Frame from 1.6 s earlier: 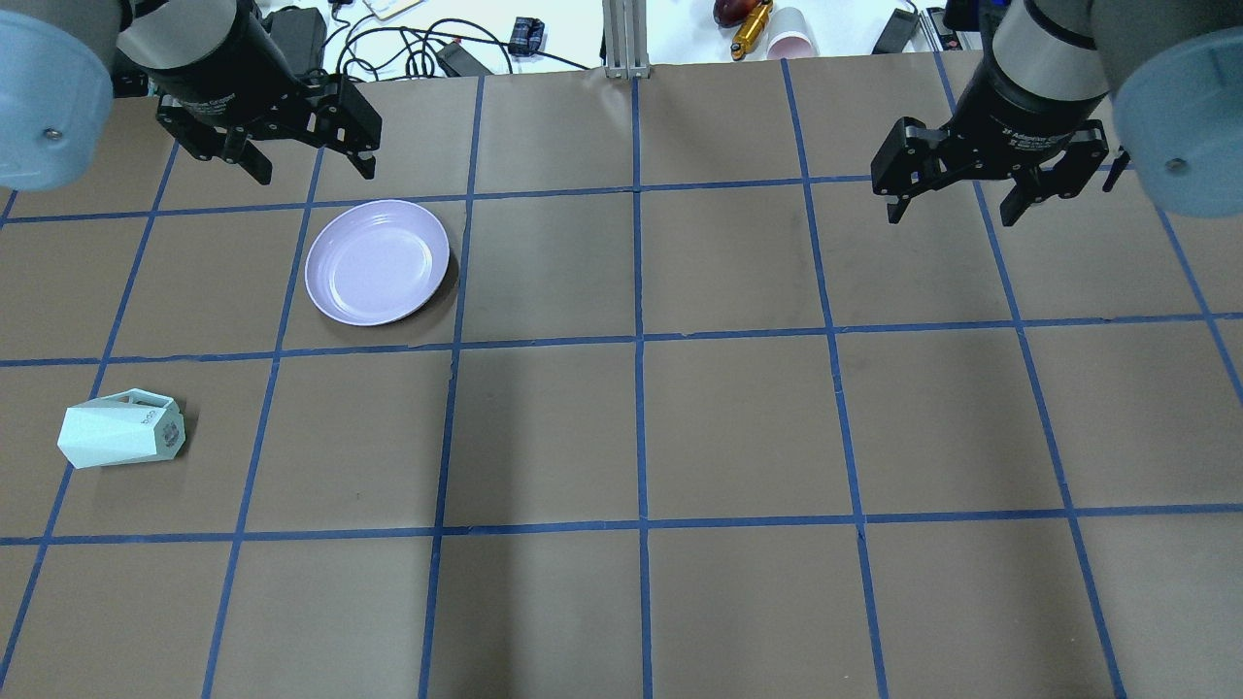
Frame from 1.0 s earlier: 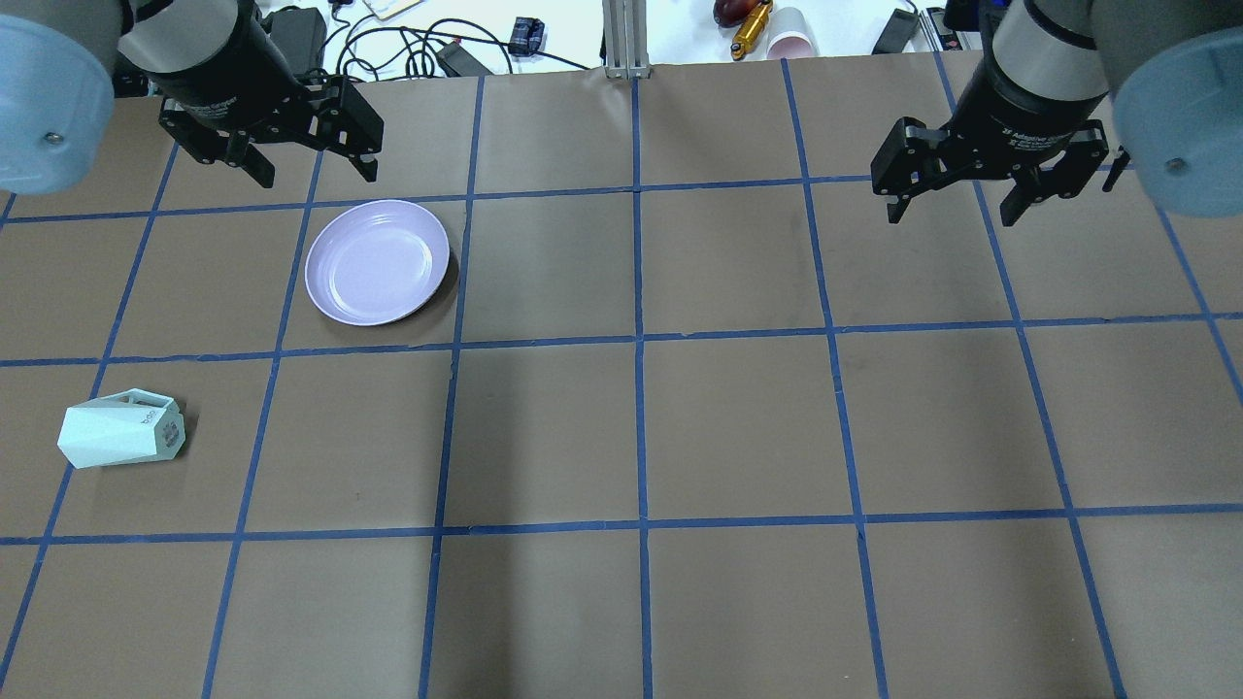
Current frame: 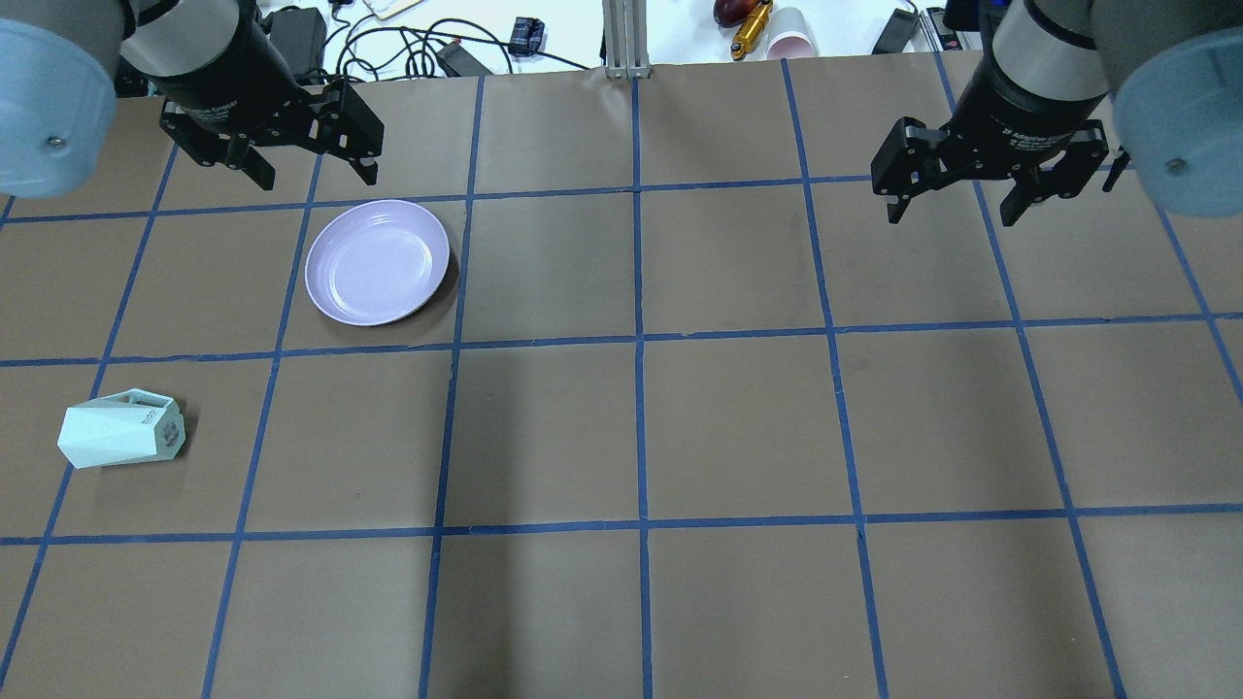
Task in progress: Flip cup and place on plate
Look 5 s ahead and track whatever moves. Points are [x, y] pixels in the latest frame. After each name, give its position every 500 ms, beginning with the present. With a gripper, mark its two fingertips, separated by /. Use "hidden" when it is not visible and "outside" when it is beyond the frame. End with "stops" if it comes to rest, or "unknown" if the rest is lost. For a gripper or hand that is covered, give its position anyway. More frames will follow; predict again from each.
robot's left gripper: [277, 183]/[371, 177] [272, 183]/[367, 178] [201, 188]/[296, 177] [116, 199]/[211, 188] [6, 232]/[96, 223] outside outside outside outside outside/[17, 394] [20, 428]/[30, 404]

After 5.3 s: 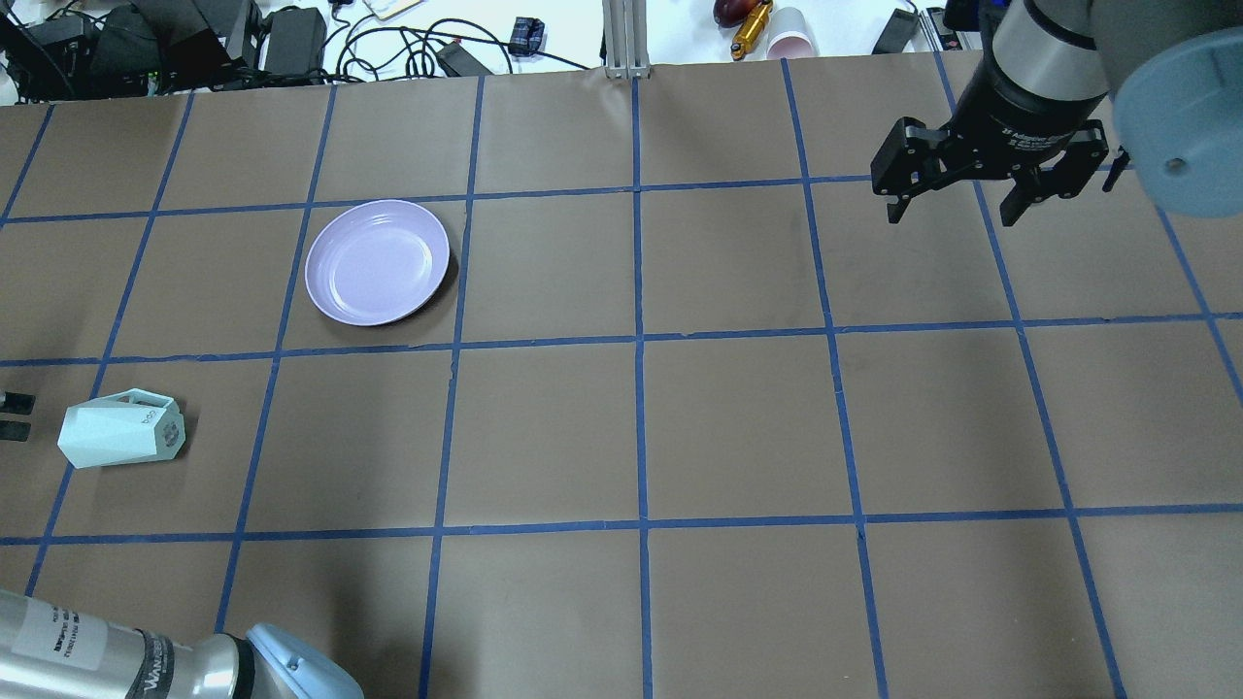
robot's left gripper: [29, 433]/[33, 407] [53, 434]/[45, 408] [76, 431]/[61, 410] [94, 438]/[73, 417] [107, 439]/[84, 420] [119, 435]/[94, 418] [127, 432]/[103, 415] [129, 430]/[110, 416] [127, 422]/[125, 420] stops

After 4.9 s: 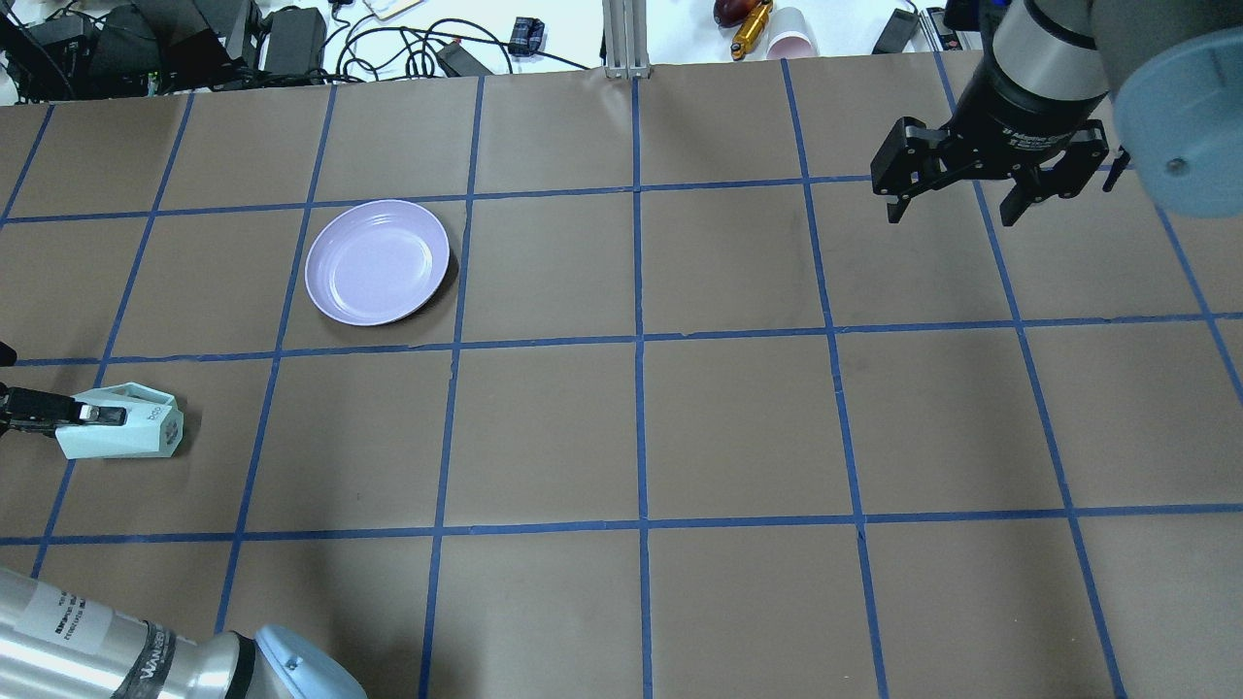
mint green faceted cup: [120, 423] [116, 417] [112, 411] [108, 401] [105, 363] [143, 320] [181, 277] [219, 238] [254, 222] [282, 211] [315, 229]
robot's left gripper: [126, 419]/[124, 417] [123, 414]/[121, 413] [122, 413]/[121, 411] [117, 399]/[115, 398] [118, 360]/[118, 359] [145, 315]/[145, 314] [195, 269]/[197, 267] [247, 233]/[250, 232] [291, 210]/[295, 209] [318, 204]/[322, 203] [348, 232]/[352, 233]

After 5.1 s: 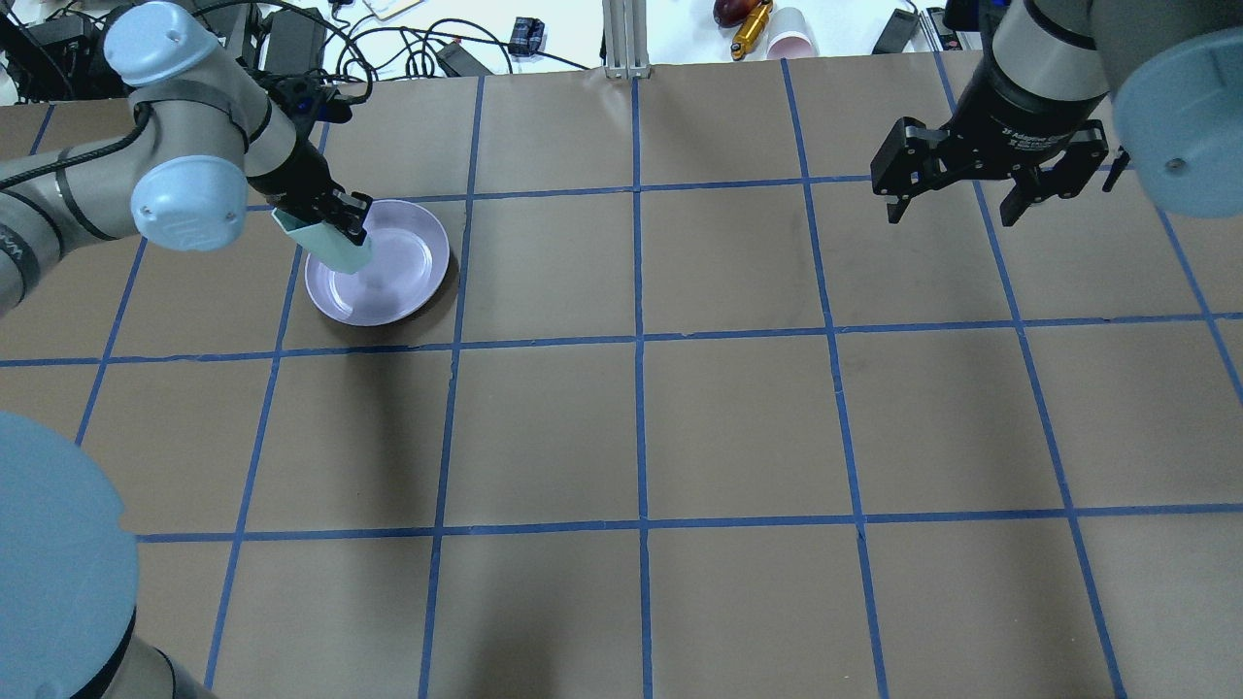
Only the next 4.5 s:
mint green faceted cup: [324, 235] [356, 243] [363, 249] stops
robot's left gripper: [357, 238]/[361, 239] [387, 252]/[391, 254] [394, 261]/[398, 263] [397, 269]/[401, 270] [392, 271]/[405, 277] [365, 254]/[418, 277] [342, 215]/[407, 238] [331, 187]/[409, 203] [320, 197]/[412, 203] [306, 221]/[404, 224]

